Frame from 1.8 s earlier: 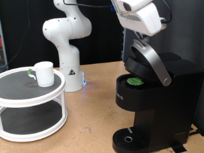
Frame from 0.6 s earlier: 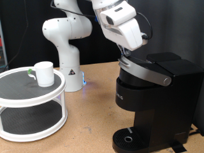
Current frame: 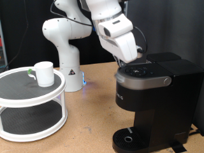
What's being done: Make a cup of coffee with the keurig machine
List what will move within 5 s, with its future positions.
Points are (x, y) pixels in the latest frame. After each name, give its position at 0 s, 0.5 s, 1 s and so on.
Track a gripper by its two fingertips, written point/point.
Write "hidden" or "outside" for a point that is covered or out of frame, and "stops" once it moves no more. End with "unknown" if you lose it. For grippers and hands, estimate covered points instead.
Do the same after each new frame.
gripper: (125, 59)/(124, 59) (121, 68)/(121, 68) (120, 70)/(120, 70) (120, 63)/(120, 63) (116, 51)/(116, 51) (110, 53)/(110, 53) (93, 47)/(93, 46) (92, 49)/(92, 49) (85, 49)/(85, 49) (73, 46)/(73, 46) (60, 38)/(60, 38)

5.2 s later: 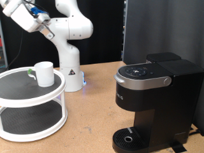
gripper: (59, 39)/(59, 39) (49, 37)/(49, 37) (40, 35)/(40, 35) (35, 31)/(35, 31) (28, 32)/(28, 32) (27, 33)/(27, 33) (29, 38)/(29, 38) (29, 45)/(29, 45) (28, 52)/(28, 52) (29, 58)/(29, 57) (27, 61)/(29, 58)

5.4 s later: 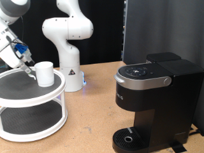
white mug with green-taped handle: (43, 74) (43, 74) (43, 74) (43, 73) (43, 61) (45, 54) (58, 63) (71, 70) (84, 75) (87, 81) (89, 90)
gripper: (28, 67)/(31, 61) (31, 73)/(34, 66) (33, 74)/(35, 67) (33, 73)/(35, 70) (33, 72)/(33, 71) (32, 56)/(33, 56) (35, 54)/(35, 54) (50, 65)/(51, 64) (67, 71)/(68, 71) (77, 74)/(77, 73) (77, 79)/(77, 78)

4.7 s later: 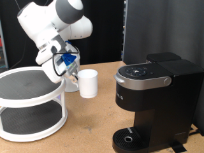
white mug with green-taped handle: (87, 84) (90, 94) (93, 104) (95, 109) (97, 114) (101, 119) (109, 123) (118, 124) (123, 124) (126, 127) (127, 129)
gripper: (77, 75)/(77, 74) (78, 83)/(78, 82) (82, 94)/(82, 93) (82, 103)/(83, 102) (82, 110)/(83, 109) (86, 113)/(86, 112) (93, 115)/(93, 114) (102, 119)/(102, 118) (109, 120)/(109, 119) (114, 120)/(114, 119) (115, 120)/(116, 119)

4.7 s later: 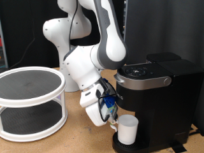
gripper: (115, 119)/(116, 118) (115, 121)/(116, 119) (110, 125)/(114, 114) (99, 115)/(104, 103) (94, 108)/(99, 96) (95, 94)/(99, 81) (96, 82)/(100, 69) (102, 59)/(104, 48) (103, 48)/(105, 39) (114, 48)/(110, 40) (117, 50)/(110, 42)

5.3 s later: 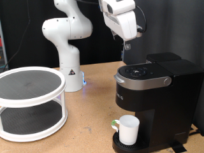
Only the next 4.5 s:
gripper: (123, 47)/(114, 40) (128, 49)/(119, 42) (136, 56)/(129, 49) (139, 60)/(131, 51) (140, 53)/(130, 47) (145, 48)/(134, 42) (144, 52)/(135, 46) (137, 61)/(134, 58) (133, 68)/(133, 68) (134, 70)/(134, 70)

